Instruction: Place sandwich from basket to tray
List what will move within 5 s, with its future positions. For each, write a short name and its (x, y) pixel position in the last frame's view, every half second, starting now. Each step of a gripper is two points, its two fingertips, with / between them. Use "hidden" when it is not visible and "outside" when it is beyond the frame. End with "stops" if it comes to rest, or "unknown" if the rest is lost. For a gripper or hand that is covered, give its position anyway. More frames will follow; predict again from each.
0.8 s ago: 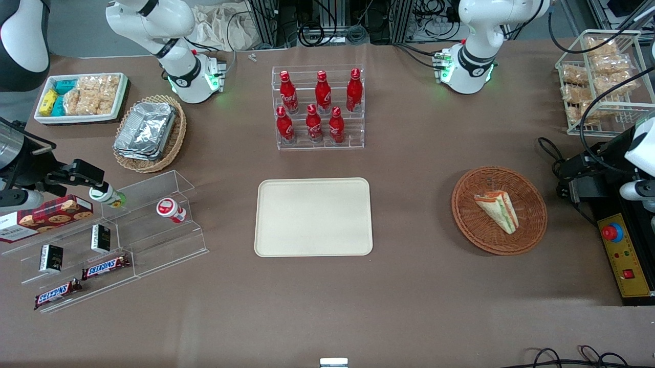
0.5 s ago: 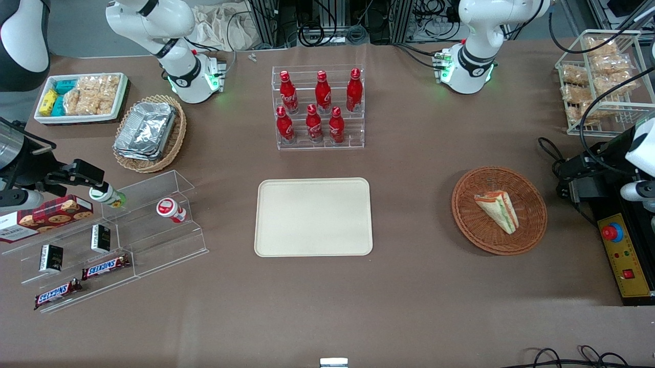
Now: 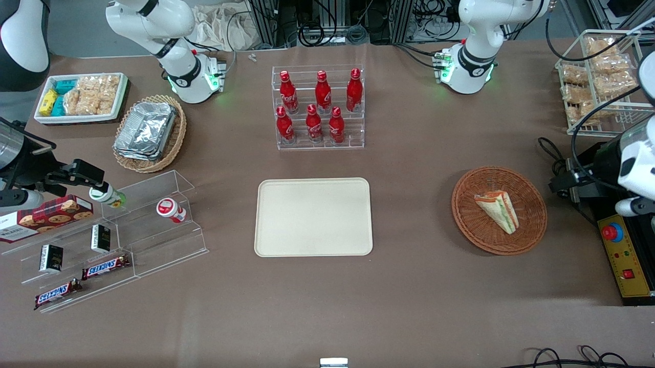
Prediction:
wrapped triangular sandwich: (498, 210) (498, 210) (498, 210) (498, 210) (498, 210) (503, 209) (516, 209) (514, 206) (455, 208) (380, 218) (356, 223)
gripper: (551, 191)/(586, 180) (530, 210)/(553, 189) (510, 216)/(530, 197) (498, 216)/(517, 198) (493, 214)/(511, 196) (493, 211)/(504, 200) (505, 208)/(509, 205) (528, 200)/(534, 197) (450, 192)/(457, 190) (369, 212)/(374, 212) (354, 217)/(359, 217)

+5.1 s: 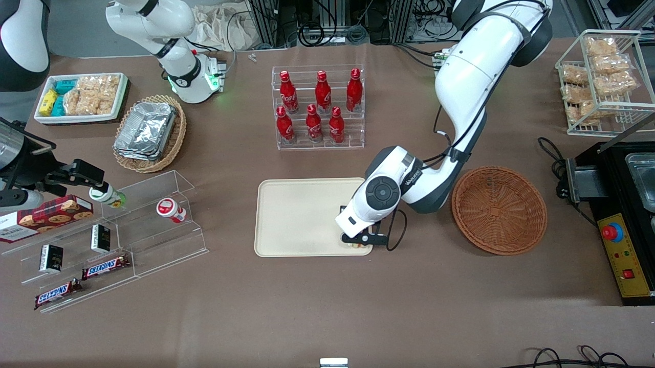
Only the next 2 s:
gripper: (356, 217)/(361, 218) (353, 217)/(364, 217) (347, 222)/(375, 222) (416, 236)/(450, 229) (486, 211)/(525, 205)

